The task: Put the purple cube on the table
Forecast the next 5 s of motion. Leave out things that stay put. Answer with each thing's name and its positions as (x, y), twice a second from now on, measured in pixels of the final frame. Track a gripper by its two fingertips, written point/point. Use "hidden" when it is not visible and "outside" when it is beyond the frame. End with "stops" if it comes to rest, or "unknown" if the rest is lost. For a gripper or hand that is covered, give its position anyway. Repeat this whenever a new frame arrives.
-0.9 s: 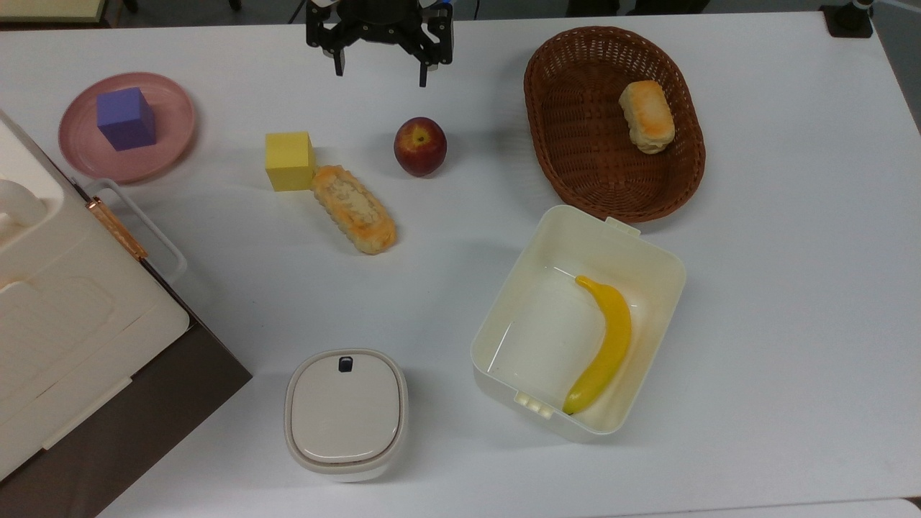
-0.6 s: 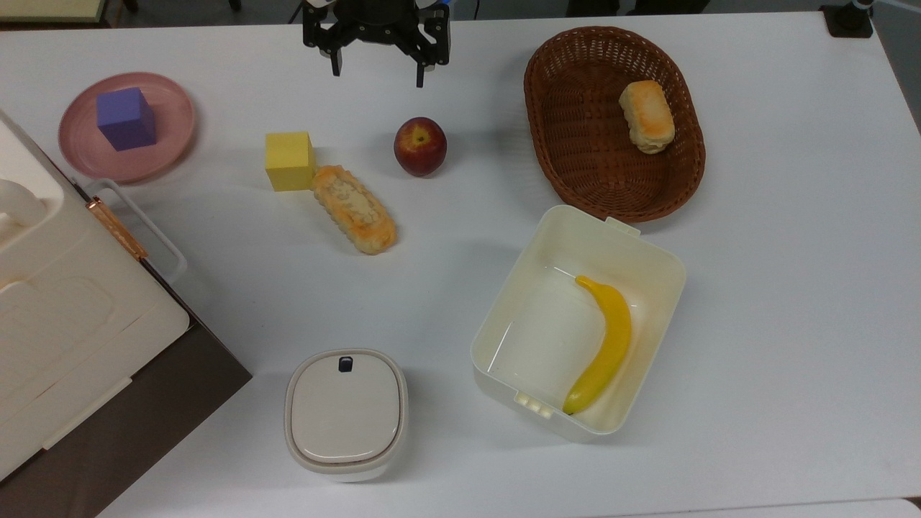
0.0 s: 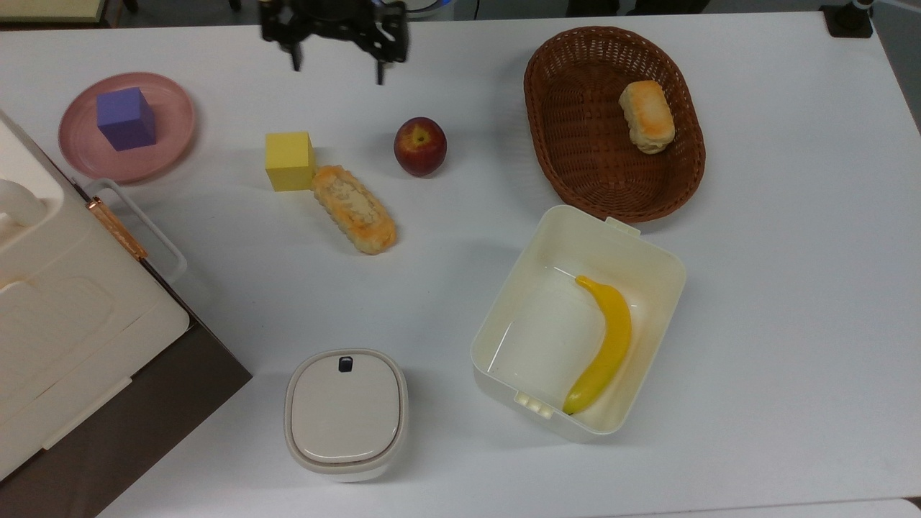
purple cube: (127, 118) (127, 118) (127, 118) (127, 118) (127, 118) (127, 118) (121, 111) (195, 144) (326, 166) (437, 187) (497, 173)
gripper: (305, 64)/(380, 77) (194, 48)/(270, 57) (96, 27)/(171, 25) (69, 57)/(138, 52) (82, 101)/(146, 93) (100, 129)/(153, 122) (99, 115)/(138, 109) (173, 148)/(216, 147) (305, 173)/(347, 172) (359, 163)/(426, 161) (354, 110)/(430, 115)

